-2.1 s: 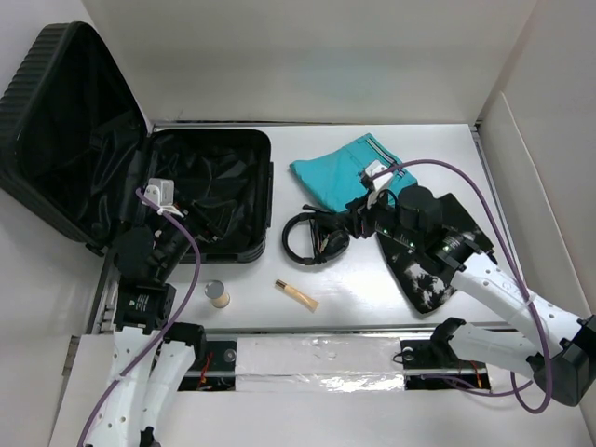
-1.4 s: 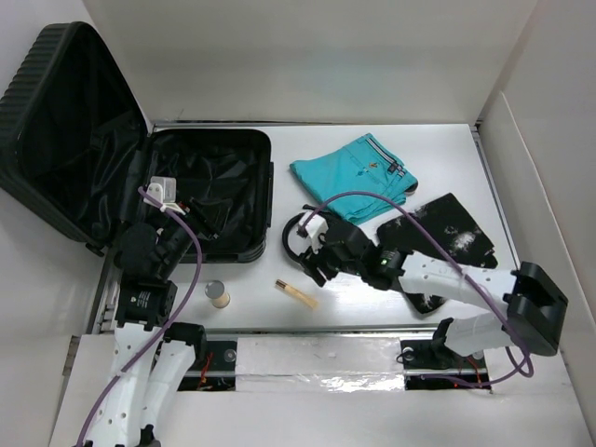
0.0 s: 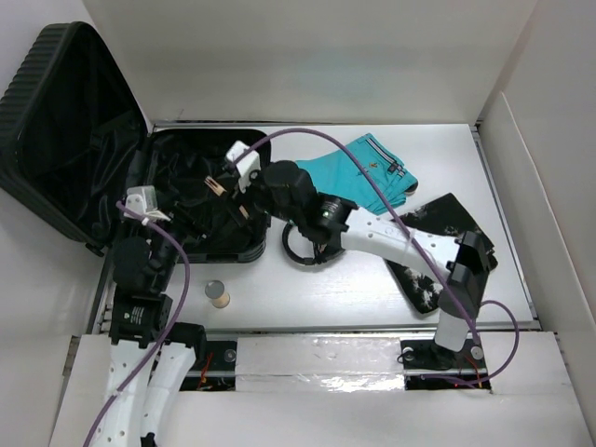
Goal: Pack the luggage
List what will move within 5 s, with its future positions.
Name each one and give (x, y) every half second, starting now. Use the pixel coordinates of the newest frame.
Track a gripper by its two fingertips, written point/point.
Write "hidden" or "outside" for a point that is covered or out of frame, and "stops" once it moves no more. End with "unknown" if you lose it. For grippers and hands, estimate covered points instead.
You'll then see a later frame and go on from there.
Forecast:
beige cosmetic tube: (227, 197) hidden (183, 241) stops
small beige bottle with silver cap: (217, 293) (217, 293) (217, 293) (220, 272) (224, 236) (228, 201) (225, 200) (223, 200) (221, 198) hidden hidden
black headphones: (316, 237) (316, 237) (316, 237) (316, 237) (316, 237) (316, 237) (295, 221) (270, 201) (230, 182) (218, 187) (207, 192)
robot's left gripper: (198, 198)/(213, 196) (177, 199)/(194, 195) (175, 199)/(193, 194) (175, 200)/(193, 196) (173, 201)/(191, 196) (174, 201)/(193, 196) (175, 201)/(194, 196) (176, 200)/(194, 196) (174, 201)/(192, 196) (176, 200)/(192, 197) (231, 173)/(233, 173)
robot's right gripper: (221, 204)/(238, 181) (236, 279)/(245, 254) (218, 312)/(224, 281) (208, 291)/(213, 274) (198, 188)/(218, 161) (265, 236)/(279, 220) (291, 256)/(302, 243) (292, 235)/(293, 234) (195, 177)/(212, 152) (275, 194)/(275, 194) (346, 185)/(365, 175)

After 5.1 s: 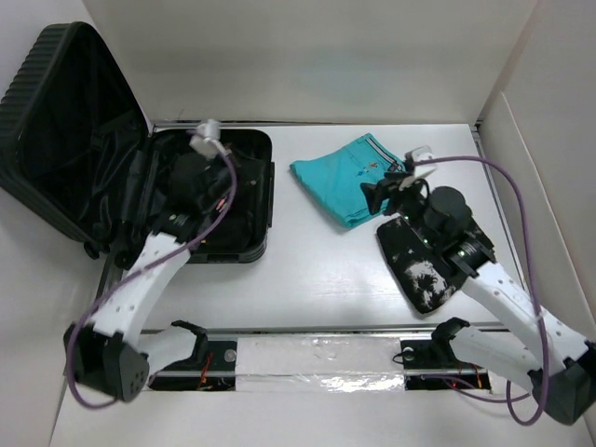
folded turquoise shorts: (354, 180) (354, 180) (354, 180) (354, 180) (354, 180) (325, 149) (293, 114) (241, 102) (214, 131) (205, 170) (198, 189)
robot's left gripper: (262, 163)/(264, 162) (312, 180)/(331, 174) (310, 200)/(333, 186) (316, 198)/(333, 184) (322, 191)/(324, 189) (356, 98)/(359, 97) (300, 54)/(304, 53) (218, 71)/(221, 69) (203, 126)/(205, 124) (175, 192)/(177, 188) (172, 221)/(186, 199)
robot's right gripper: (364, 181)/(385, 172) (391, 183)/(413, 178) (388, 186)/(411, 180) (383, 188)/(405, 180) (381, 189)/(402, 181) (381, 189)/(403, 182) (381, 189)/(403, 181) (378, 190)/(399, 183) (375, 192)/(396, 184) (372, 194)/(394, 185) (384, 189)/(384, 189)

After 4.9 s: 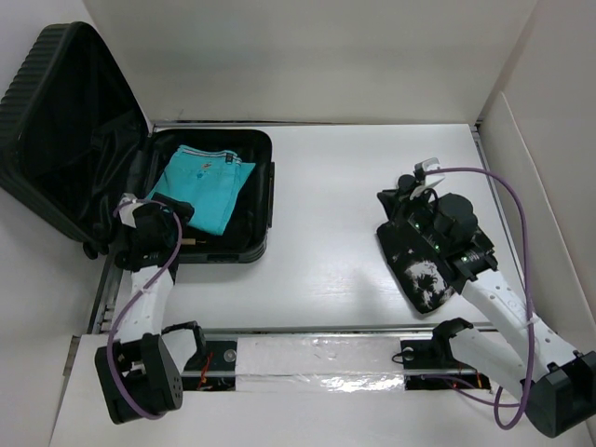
small round jar with black lid: (408, 184) (408, 184) (408, 184) (408, 184) (399, 181) (315, 147) (274, 147) (234, 148) (207, 148) stops
folded black-and-white tie-dye garment: (435, 251) (435, 251) (435, 251) (435, 251) (435, 251) (435, 251) (435, 251) (435, 251) (429, 248) (401, 231) (372, 214)
robot's left gripper: (174, 226)/(187, 204) (169, 190)/(191, 174) (213, 203)/(239, 203) (212, 207)/(240, 211) (210, 210)/(238, 213) (206, 210)/(235, 212) (211, 207)/(228, 208) (240, 204)/(242, 205) (250, 216)/(252, 216) (250, 214)/(256, 214) (316, 227)/(335, 230)
robot's right gripper: (379, 192)/(382, 190) (386, 191)/(417, 188) (393, 185)/(422, 186) (399, 184)/(425, 189) (399, 185)/(417, 187) (306, 148)/(324, 142) (314, 155)/(317, 154) (378, 198)/(395, 197) (382, 229)/(405, 233) (322, 190)/(340, 192) (378, 161)/(378, 161)

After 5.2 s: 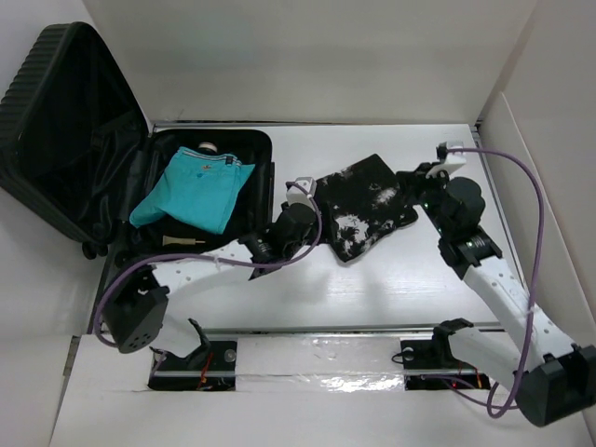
folded black-and-white tie-dye garment: (360, 207) (360, 207) (360, 207) (355, 199) (347, 189) (306, 169) (232, 153) (204, 168) (200, 175) stops
robot's left gripper: (314, 224)/(337, 225) (316, 228)/(343, 225) (317, 224)/(342, 217) (324, 215)/(333, 212) (330, 203)/(335, 202) (273, 128)/(279, 127) (178, 161)/(182, 158) (159, 172)/(163, 169) (159, 192)/(164, 186) (124, 193)/(129, 187) (72, 241)/(82, 219)
robot's right gripper: (399, 171)/(399, 171) (394, 193)/(424, 188) (388, 199)/(415, 192) (385, 201)/(412, 193) (385, 201)/(412, 192) (386, 201)/(413, 193) (387, 203)/(414, 193) (386, 205)/(412, 195) (386, 205)/(412, 195) (391, 204)/(391, 204) (388, 205)/(388, 205)

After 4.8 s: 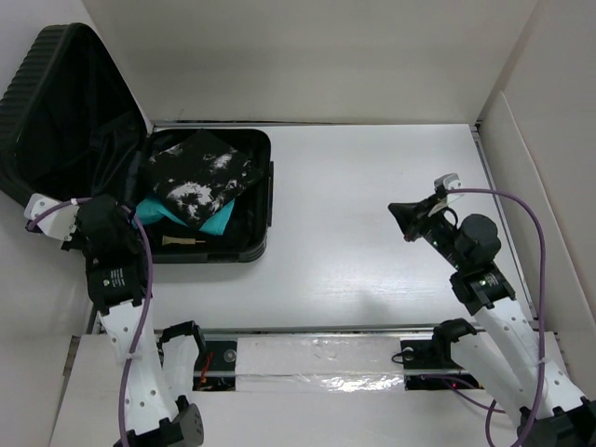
black hard-shell suitcase: (137, 149) (137, 149) (153, 150) (173, 151) (191, 156) (204, 181) (205, 183) (205, 183) (207, 183) (255, 186) (282, 188)
folded black-and-white tie-dye garment: (200, 178) (200, 178) (205, 176) (210, 175) (217, 173) hidden hidden hidden hidden hidden hidden
robot's left gripper: (88, 220)/(90, 216) (54, 221)/(65, 199) (53, 208)/(56, 204) (112, 189)/(116, 186) (175, 194)/(199, 195) (221, 192)/(244, 201) (167, 139)/(185, 129) (112, 158)/(123, 146) (126, 185)/(133, 178) (183, 200)/(189, 195) (216, 228)/(222, 223)
robot's right gripper: (389, 204)/(389, 204) (380, 208)/(380, 208) (370, 211)/(370, 211) (363, 213)/(363, 212) (365, 211)/(366, 210) (368, 209)/(370, 208) (365, 211)/(365, 211) (363, 213)/(363, 213) (366, 209)/(366, 209) (380, 206)/(381, 205) (403, 183)/(419, 184)

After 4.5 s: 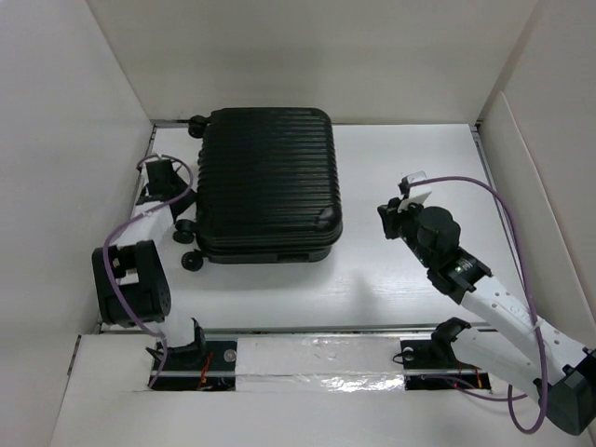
black hard-shell suitcase: (262, 186) (283, 188) (303, 190) (299, 200) (302, 198) (302, 198) (301, 198) (298, 197) (305, 198) (308, 202) (308, 202)
robot's left gripper: (188, 202)/(194, 197) (216, 229)/(222, 224) (228, 222)/(234, 218) (270, 259)/(278, 257) (247, 238)/(265, 234) (231, 152)/(248, 141) (195, 133)/(206, 120) (211, 169)/(214, 166) (224, 202)/(226, 200) (250, 246)/(255, 243) (244, 241)/(250, 238)
robot's right gripper: (380, 205)/(382, 205) (404, 179)/(421, 180) (364, 150)/(381, 149) (329, 130)/(352, 121) (353, 104)/(374, 97) (401, 172)/(401, 172) (399, 209)/(399, 209) (383, 195)/(383, 195) (377, 157)/(377, 157) (308, 114)/(331, 103) (392, 176)/(392, 176)

